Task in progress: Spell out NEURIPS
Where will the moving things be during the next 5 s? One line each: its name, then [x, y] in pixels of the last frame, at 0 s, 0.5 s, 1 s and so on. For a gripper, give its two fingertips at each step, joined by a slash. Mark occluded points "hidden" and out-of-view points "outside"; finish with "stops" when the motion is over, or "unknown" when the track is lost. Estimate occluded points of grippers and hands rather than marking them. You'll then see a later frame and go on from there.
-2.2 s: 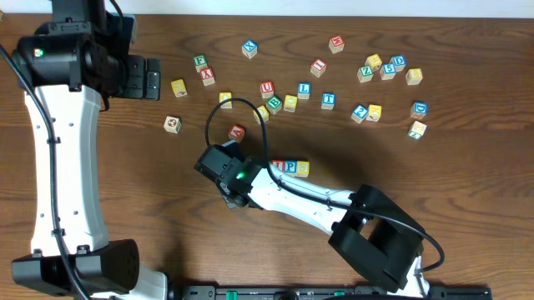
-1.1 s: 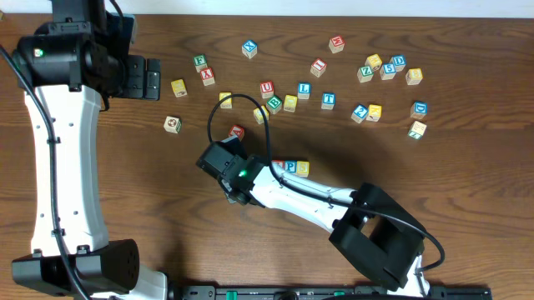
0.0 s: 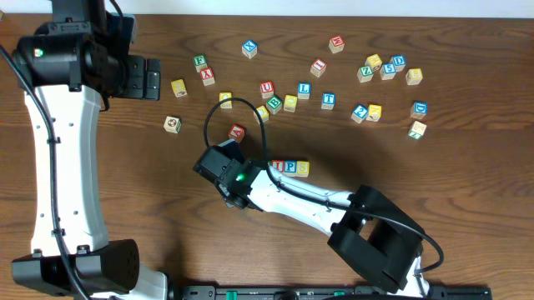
left gripper: [88, 85]/[150, 85] [88, 85]/[150, 85] [88, 85]/[150, 85] [88, 85]/[150, 85] [88, 85]/[150, 85] [88, 85]/[150, 85] [88, 85]/[150, 85] [88, 85]/[150, 85] [87, 85]/[150, 85] [83, 90]/[148, 90] [78, 102]/[151, 103]
right gripper: [226, 181]/[234, 178] [255, 177]/[279, 171] [284, 174]/[324, 164] [315, 167]/[373, 157] [340, 157]/[409, 152] stops

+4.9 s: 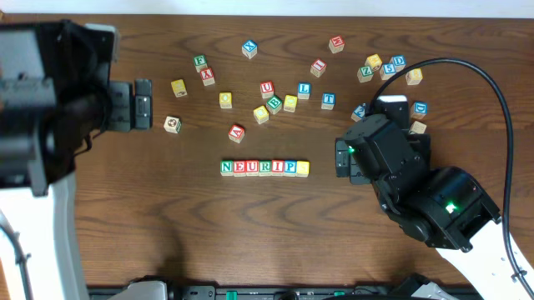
left gripper: [73, 105]/[145, 105] [98, 90]/[174, 97] [131, 110]/[190, 130] [137, 144]/[193, 160] [142, 157]/[194, 169] [149, 163]/[197, 174] stops
right gripper: [340, 157]/[409, 152] [340, 157]/[409, 152] [340, 157]/[409, 152] [340, 157]/[409, 152] [340, 157]/[409, 152] [340, 157]/[409, 152] [340, 157]/[409, 152] [340, 157]/[409, 152] [331, 115]/[398, 112] [346, 130]/[402, 120] [367, 165]/[419, 157]

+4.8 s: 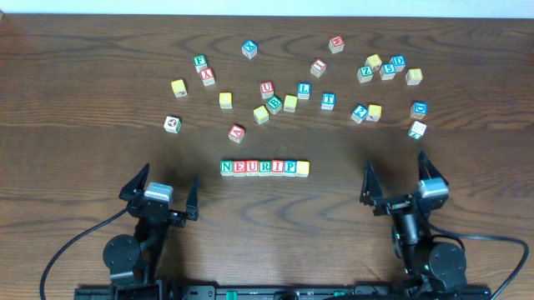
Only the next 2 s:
right gripper: [368, 160]/[421, 150] [365, 173]/[415, 167] stops

